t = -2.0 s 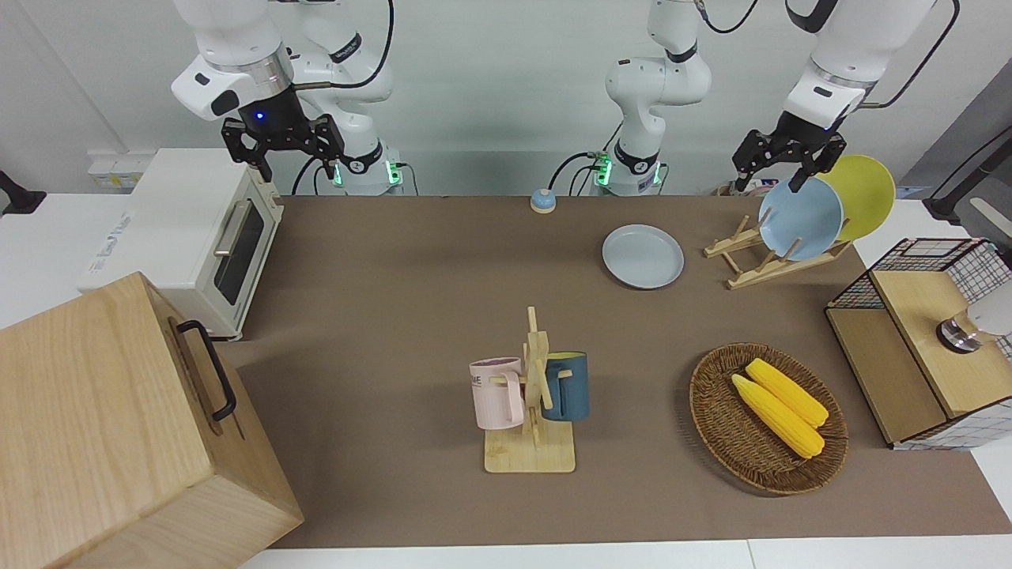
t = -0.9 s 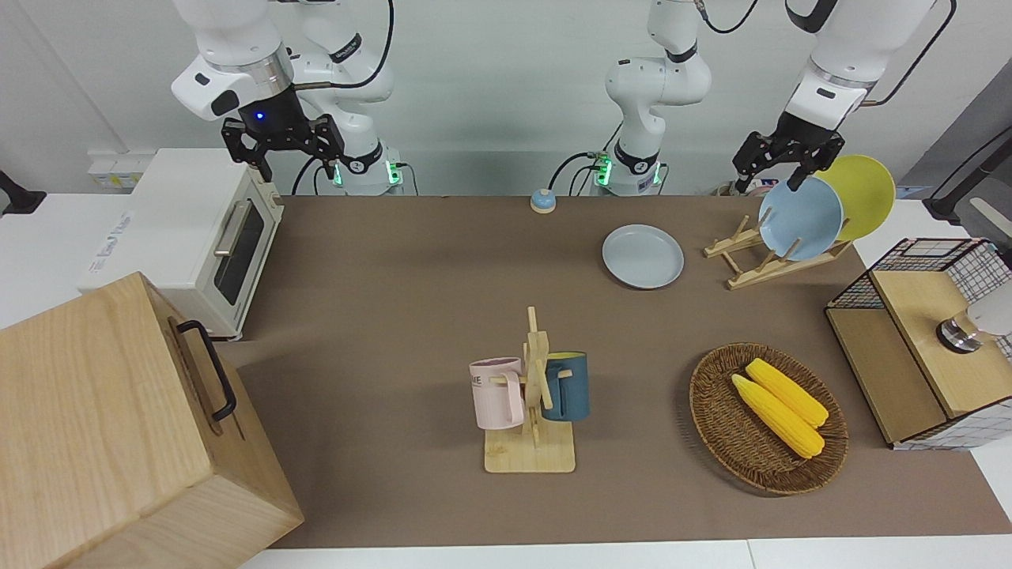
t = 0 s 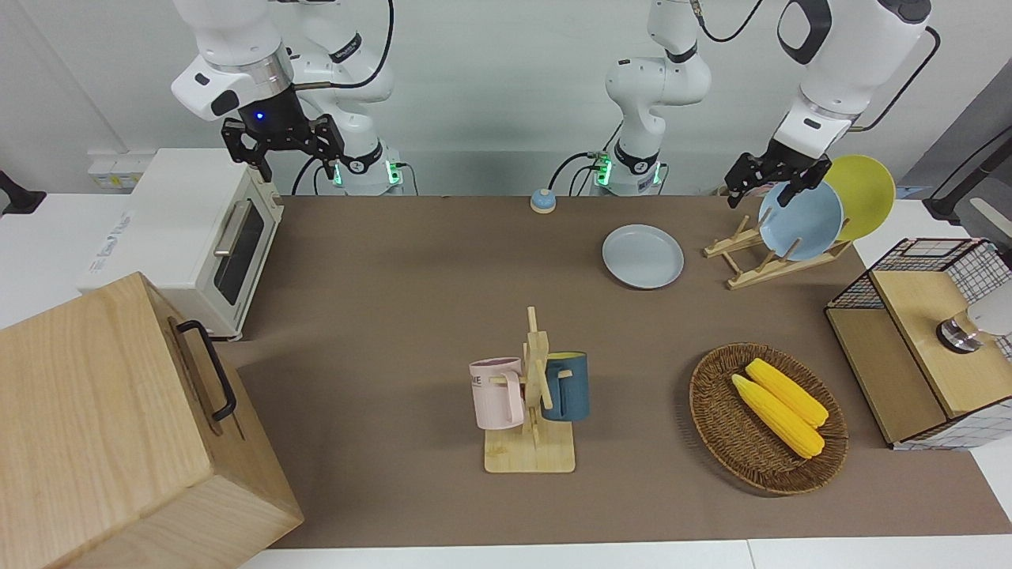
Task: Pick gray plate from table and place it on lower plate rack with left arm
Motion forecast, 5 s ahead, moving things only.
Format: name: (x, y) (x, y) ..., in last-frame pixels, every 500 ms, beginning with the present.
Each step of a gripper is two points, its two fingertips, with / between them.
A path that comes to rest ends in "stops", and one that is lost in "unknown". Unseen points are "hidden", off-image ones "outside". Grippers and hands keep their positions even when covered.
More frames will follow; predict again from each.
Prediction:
robot's left gripper: (734, 204)/(780, 203) (719, 221)/(763, 220) (708, 238)/(749, 237) (695, 244)/(735, 242) (681, 246)/(719, 245) (671, 254)/(707, 253) (663, 255)/(700, 255) (660, 258)/(697, 258) (656, 265)/(691, 265) stops

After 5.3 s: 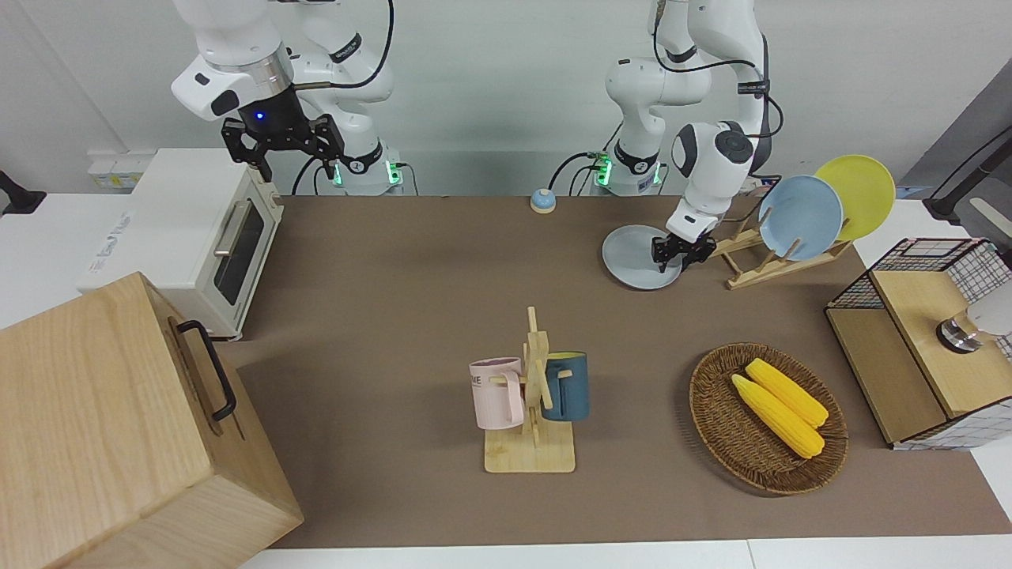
gray plate: (642, 258) (637, 267) (636, 267) (637, 265) (639, 264) (644, 262) (652, 250) (669, 227) (692, 206) (722, 197) (759, 195)
robot's left gripper: (661, 270)/(681, 270) (669, 271)/(674, 271) (668, 270)/(673, 270) (672, 264)/(676, 264) (676, 259)/(680, 259) (680, 253)/(684, 253) (689, 241)/(693, 241) (711, 219)/(715, 219) (731, 191)/(735, 191) (771, 178)/(775, 177) (805, 168)/(810, 167)

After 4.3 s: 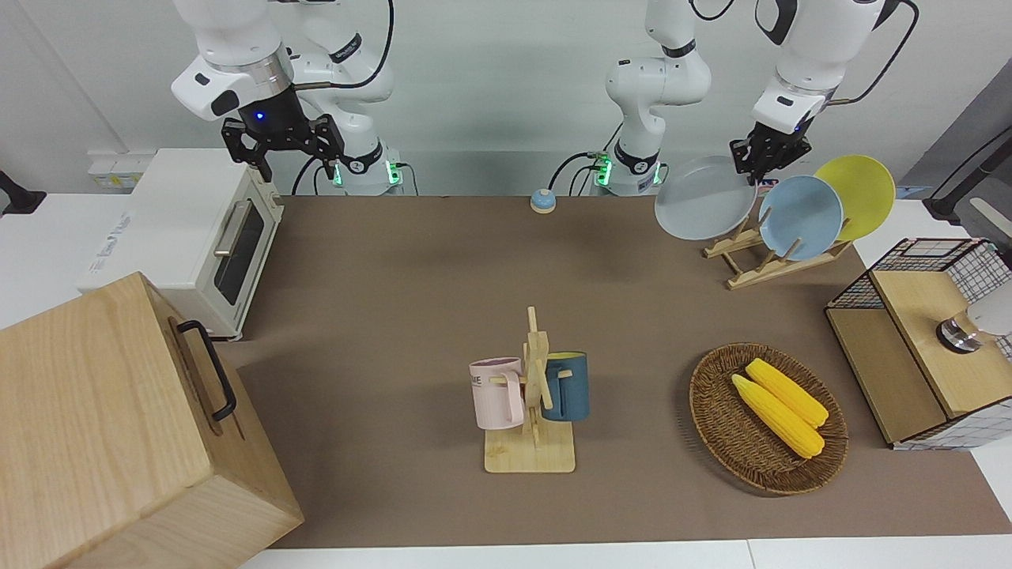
gray plate: (705, 198) (742, 196) (778, 194) (777, 208) (771, 216) (765, 222) (760, 228) stops
robot's left gripper: (750, 183)/(754, 182) (790, 172)/(795, 171) (817, 166)/(821, 164) (809, 174)/(814, 171) (800, 180)/(804, 177) (786, 188)/(790, 185) (783, 194)/(786, 192) stops

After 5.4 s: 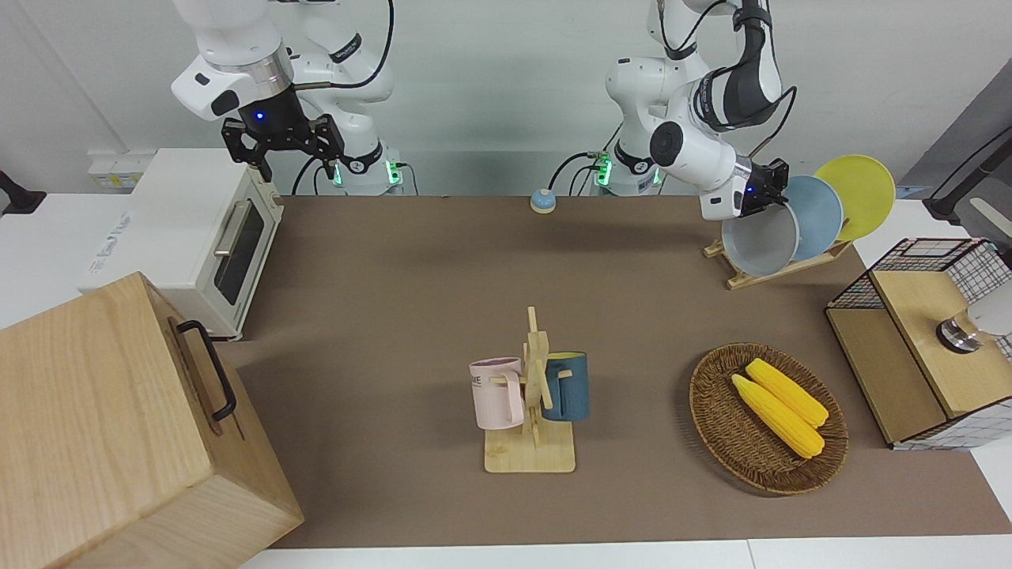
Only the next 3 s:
robot's left gripper: (784, 200)/(785, 199) (778, 206)/(779, 205) (766, 217)/(790, 193) (756, 215)/(796, 184) (727, 207)/(772, 185) (701, 194)/(748, 186) (693, 190)/(741, 187)

